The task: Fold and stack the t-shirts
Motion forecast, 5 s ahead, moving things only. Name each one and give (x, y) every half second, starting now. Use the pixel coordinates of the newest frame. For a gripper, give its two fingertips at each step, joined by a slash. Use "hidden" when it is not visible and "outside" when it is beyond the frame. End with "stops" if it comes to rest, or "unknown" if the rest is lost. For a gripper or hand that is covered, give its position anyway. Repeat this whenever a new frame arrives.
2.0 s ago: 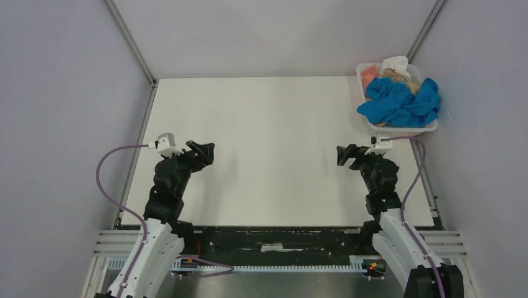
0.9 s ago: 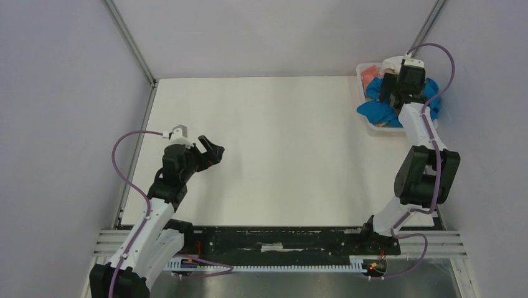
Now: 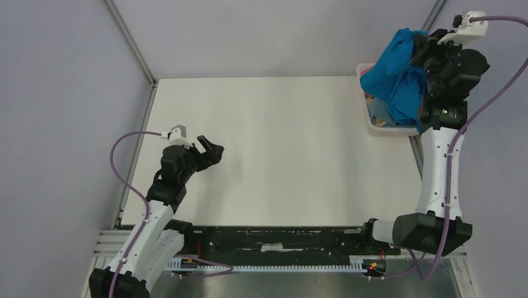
blue t-shirt: (399, 79) (280, 84) (259, 158) (278, 161) (279, 161) (279, 161) (278, 161) (276, 154) (276, 134) (272, 126) (269, 111)
robot's left gripper: (204, 154)/(222, 147) (203, 155)/(220, 148) (198, 166)/(212, 155) (212, 189)/(228, 177) (225, 184)/(235, 179) (233, 178)/(233, 178) (231, 175)/(231, 175) (230, 158)/(230, 158) (194, 118)/(194, 118) (189, 114)/(189, 114) (192, 83)/(192, 83)
robot's right gripper: (418, 34)/(419, 34) (298, 40)/(298, 39) (305, 119)/(306, 119) (332, 130)/(355, 136) (333, 148)/(354, 152) (326, 154)/(347, 156) (319, 162)/(331, 162) (326, 147)/(326, 147) (360, 111)/(360, 111) (358, 106)/(359, 106) (353, 77)/(354, 77)

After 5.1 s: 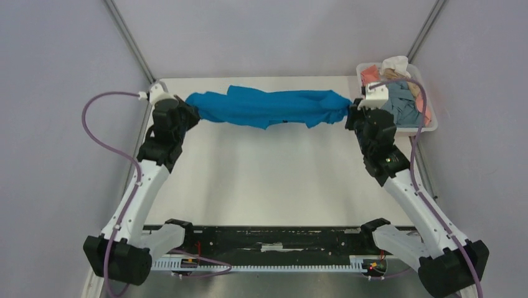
blue t-shirt: (268, 107) (276, 148) (274, 147) (267, 145) (267, 155) (267, 155) (267, 155) (267, 154) (266, 151) stops
robot's left gripper: (193, 109)/(196, 107) (195, 158)/(209, 146) (225, 169)/(240, 160) (273, 191)/(289, 189) (282, 189)/(298, 190) (237, 196)/(255, 195) (236, 199)/(254, 198) (237, 199)/(255, 198) (237, 198)/(255, 197) (248, 200)/(260, 200) (248, 200)/(256, 200)
robot's right gripper: (351, 104)/(352, 104) (340, 146)/(366, 148) (312, 161)/(334, 159) (295, 145)/(315, 143) (304, 116)/(326, 115) (298, 182)/(319, 174) (297, 215)/(314, 203) (296, 214)/(308, 206) (302, 200)/(302, 200) (315, 180)/(316, 180) (321, 179)/(321, 179)

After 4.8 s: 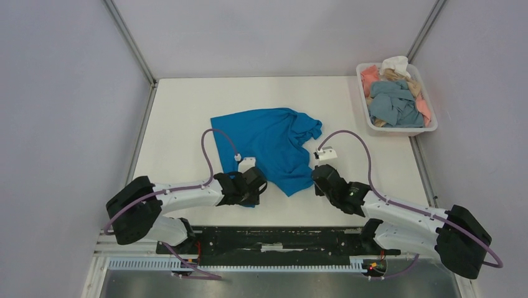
blue t-shirt: (266, 149) (266, 148) (266, 147) (268, 145) (276, 134) (258, 130) (274, 144) (273, 168) (271, 175) (271, 175) (271, 171)
robot's left gripper: (249, 200)/(258, 200) (246, 202)/(254, 201) (249, 203)/(251, 203) (240, 185)/(240, 185) (210, 133)/(210, 133) (147, 82)/(147, 82) (134, 72)/(134, 72) (203, 94)/(203, 94) (202, 115)/(219, 107) (243, 160)/(260, 156) (243, 162)/(259, 157)
robot's right gripper: (317, 180)/(318, 180) (328, 177)/(328, 177) (336, 175)/(336, 175) (338, 172)/(339, 172) (346, 123)/(346, 123) (375, 67)/(375, 67) (440, 42)/(440, 42) (346, 78)/(347, 78) (316, 100)/(339, 99) (293, 127)/(312, 128) (284, 113)/(302, 116)

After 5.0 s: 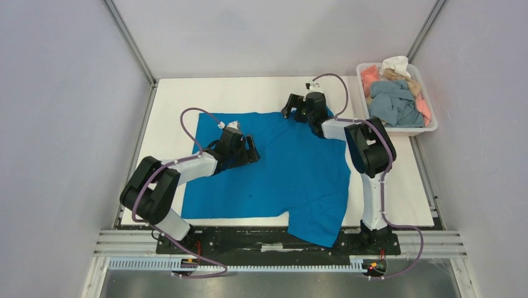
robot's left gripper: (243, 161)/(259, 157) (242, 161)/(259, 156) (241, 162)/(258, 157) (241, 162)/(258, 157) (240, 162)/(257, 158) (240, 163)/(257, 158) (240, 163)/(257, 158) (240, 163)/(257, 158) (240, 163)/(257, 158) (239, 164)/(257, 159) (231, 155)/(249, 150)
robot's right gripper: (283, 110)/(301, 113) (273, 85)/(290, 86) (290, 102)/(310, 101) (284, 106)/(302, 105) (280, 95)/(297, 95) (289, 99)/(303, 91) (297, 104)/(303, 100) (298, 107)/(303, 105) (297, 100)/(297, 99) (285, 100)/(295, 93) (298, 111)/(319, 107)

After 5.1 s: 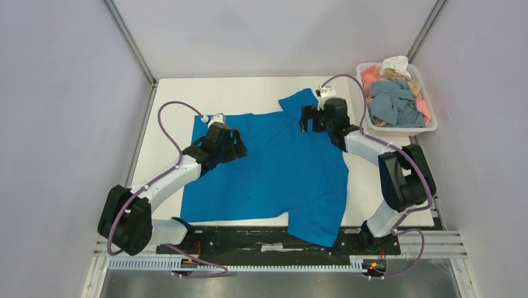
blue t-shirt: (272, 168) (273, 159) (274, 150) stops
robot's left gripper: (227, 155)/(245, 149) (214, 166)/(231, 158) (221, 143)/(237, 134) (212, 147)/(228, 137) (188, 193)/(202, 178) (195, 193)/(204, 182) (199, 185)/(201, 182) (203, 179)/(203, 179) (201, 182)/(201, 182) (201, 183)/(201, 183) (198, 189)/(198, 189)
robot's right gripper: (300, 122)/(320, 119) (304, 141)/(325, 141) (307, 119)/(326, 123) (312, 124)/(334, 126) (321, 157)/(341, 162) (318, 161)/(337, 164) (318, 162)/(338, 165) (306, 172)/(328, 170) (316, 210)/(334, 201) (321, 217)/(328, 213) (329, 220)/(329, 220)

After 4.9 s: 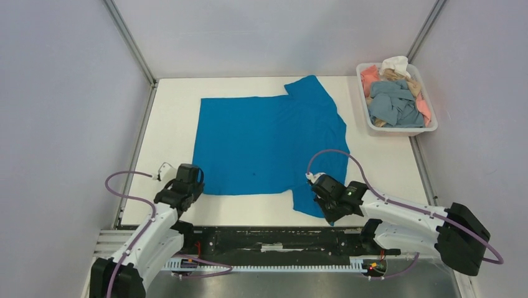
blue t-shirt: (275, 147) (274, 147) (274, 141) (273, 134) (273, 132) (273, 131) (272, 130) (272, 129) (273, 130) (281, 151) (285, 170)
robot's left gripper: (198, 187)/(198, 187) (198, 187)/(198, 187) (202, 173)/(202, 173) (201, 157)/(201, 157) (200, 151)/(200, 151) (199, 152)/(199, 152) (192, 152)/(200, 138) (208, 136)/(219, 122) (225, 144)/(236, 131) (228, 162)/(242, 151) (229, 186)/(243, 176)
robot's right gripper: (327, 219)/(327, 219) (321, 207)/(321, 206) (320, 169)/(320, 169) (324, 146)/(325, 146) (324, 138)/(324, 138) (322, 129)/(322, 129) (315, 123)/(326, 122) (304, 124)/(326, 122) (289, 132)/(309, 128) (302, 156)/(322, 156) (309, 174)/(329, 174)

